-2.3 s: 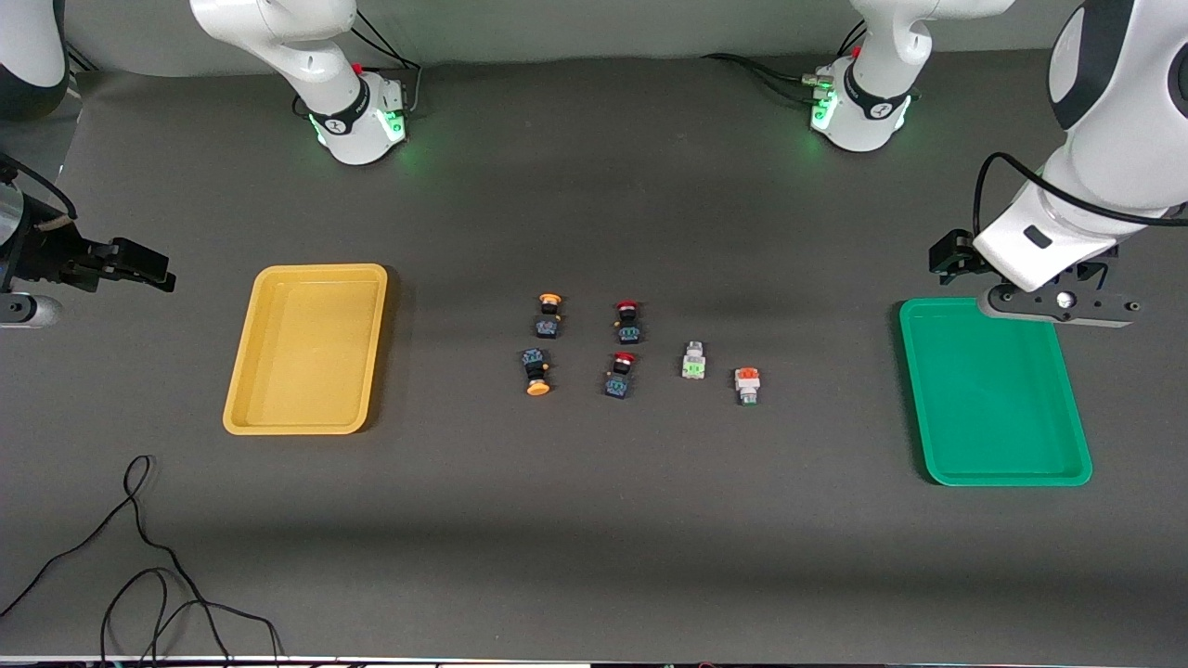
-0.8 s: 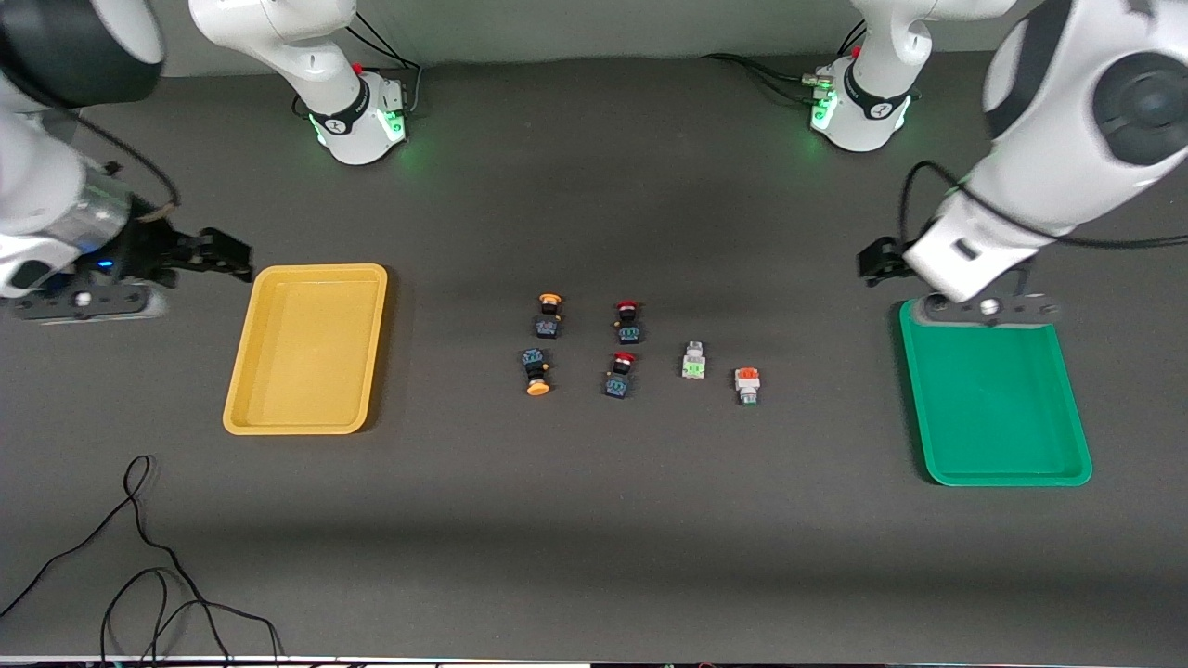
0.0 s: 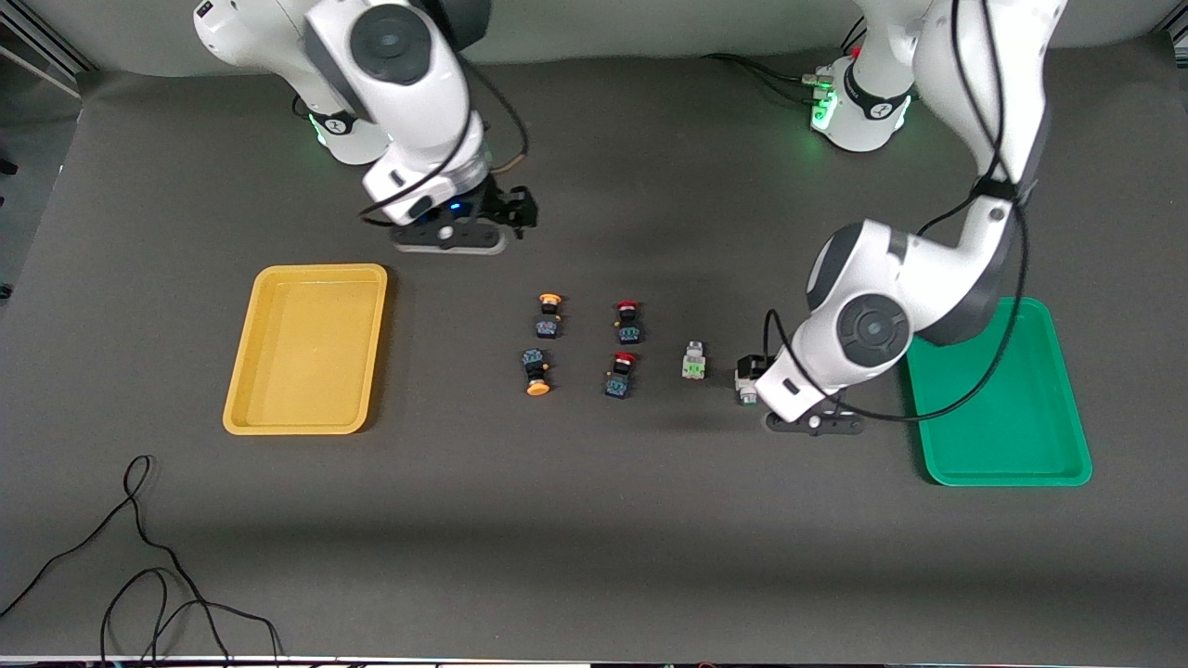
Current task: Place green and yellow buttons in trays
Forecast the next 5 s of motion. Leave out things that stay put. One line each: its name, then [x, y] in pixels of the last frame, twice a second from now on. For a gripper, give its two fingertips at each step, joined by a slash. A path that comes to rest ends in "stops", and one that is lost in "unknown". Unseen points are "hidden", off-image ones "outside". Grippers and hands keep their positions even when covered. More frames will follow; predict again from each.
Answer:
yellow-capped black button: [548, 314] [548, 314] [548, 314] hidden hidden hidden hidden [340, 332] [277, 342] [259, 355] [275, 364]
white and orange button: [746, 384] hidden hidden hidden [872, 356] [1034, 354] [1073, 373] [1020, 380] [1010, 384] [1006, 386] hidden
robot's left gripper: [754, 375]/[810, 377] [728, 387]/[778, 390] [730, 382]/[775, 384] [745, 386]/[767, 386] [861, 341]/[890, 338] [1032, 344]/[1064, 342] [1056, 367]/[1084, 367] [1005, 379]/[1028, 379] [989, 384]/[1020, 384] [1013, 344]/[1073, 348] [951, 328]/[1013, 327]
robot's right gripper: [454, 232]/[515, 235] [492, 249]/[548, 253] [516, 299]/[565, 303] [516, 319]/[562, 324] [527, 327]/[561, 331] [539, 334]/[558, 336] [524, 314]/[547, 318] [322, 349]/[349, 350] [212, 359]/[236, 357] [256, 373]/[276, 371] [256, 380]/[290, 378]

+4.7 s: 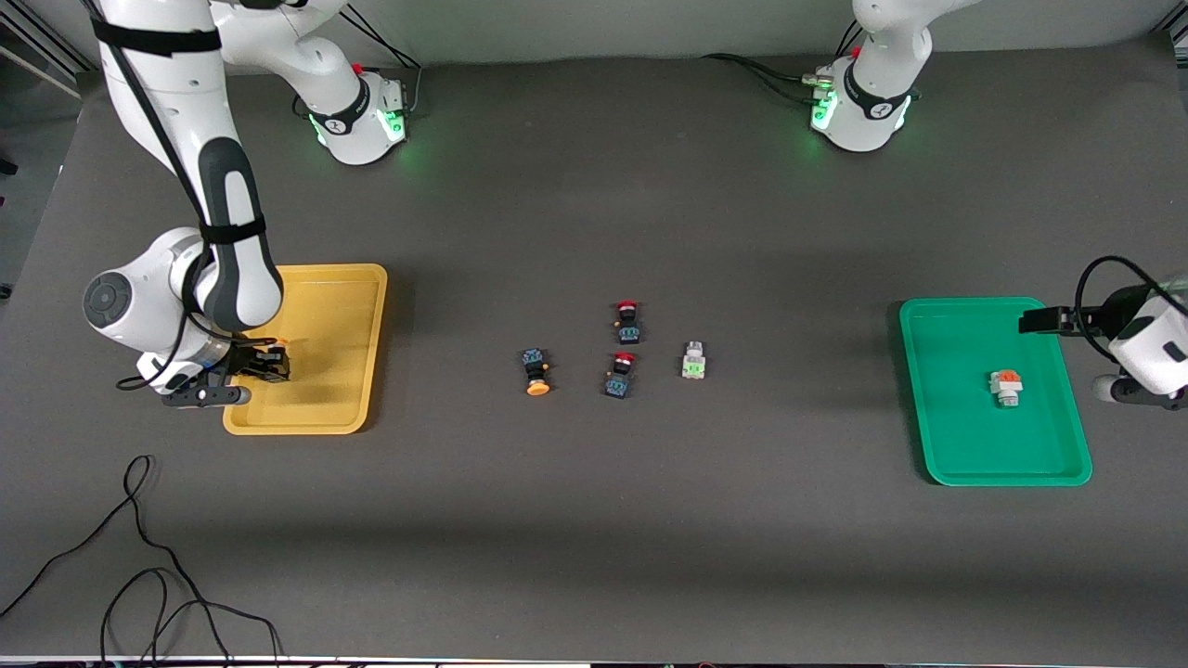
yellow-capped black button: [535, 371] [535, 371] [535, 371] [535, 371] [535, 371] hidden hidden hidden [501, 369] [351, 371] [275, 359]
white and green button: [692, 360] [692, 360] hidden hidden hidden hidden hidden hidden [896, 316] [1049, 338] [1036, 367]
robot's left gripper: [1022, 326]/[1085, 329] [872, 342]/[932, 338] [694, 361]/[748, 350] [668, 373]/[717, 363] [673, 366]/[720, 361] [676, 364]/[710, 360] [688, 367]/[709, 364] [742, 346]/[767, 341] [893, 320]/[926, 316] [1042, 337]/[1074, 337] [1003, 374]/[1029, 375]
robot's right gripper: [263, 375]/[283, 374] [244, 381]/[289, 377] [237, 386]/[290, 381] [396, 360]/[453, 358] [483, 357]/[537, 354] [504, 377]/[553, 374] [511, 386]/[557, 383] [525, 390]/[542, 389] [512, 376]/[531, 375] [323, 389]/[343, 387] [277, 371]/[294, 368]

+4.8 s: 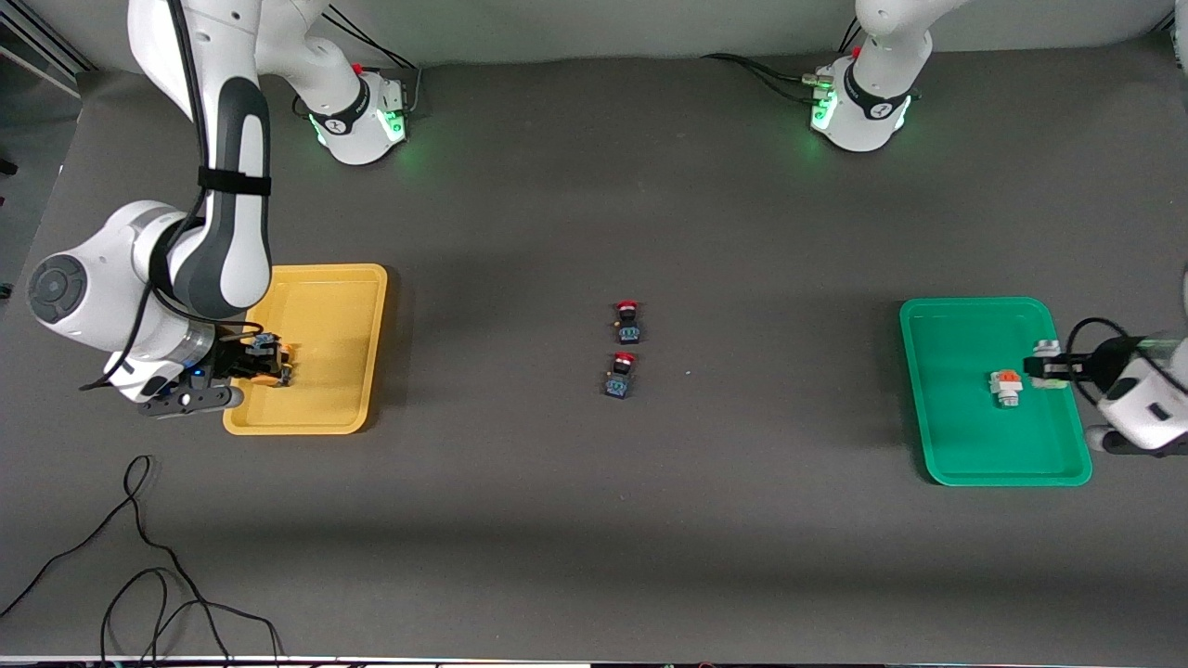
yellow-capped black button: [267, 360] [294, 358] [320, 357] stops
white and green button: [1049, 364] [1008, 374] [968, 384] [958, 386] stops
robot's left gripper: [1027, 365]/[1054, 365] [964, 382]/[988, 383] [949, 388]/[971, 388] [944, 387]/[972, 388] [960, 379]/[1013, 379] [1022, 317]/[1093, 318] [1058, 271]/[1139, 273] [1047, 269]/[1126, 273] [1024, 265]/[1106, 269] [1005, 264]/[1090, 268] [978, 257]/[1058, 262]
robot's right gripper: [259, 375]/[277, 373] [315, 369]/[332, 366] [287, 381]/[333, 373] [240, 364]/[296, 351] [197, 346]/[261, 331] [173, 335]/[240, 323] [140, 312]/[208, 300] [107, 293]/[175, 286] stops

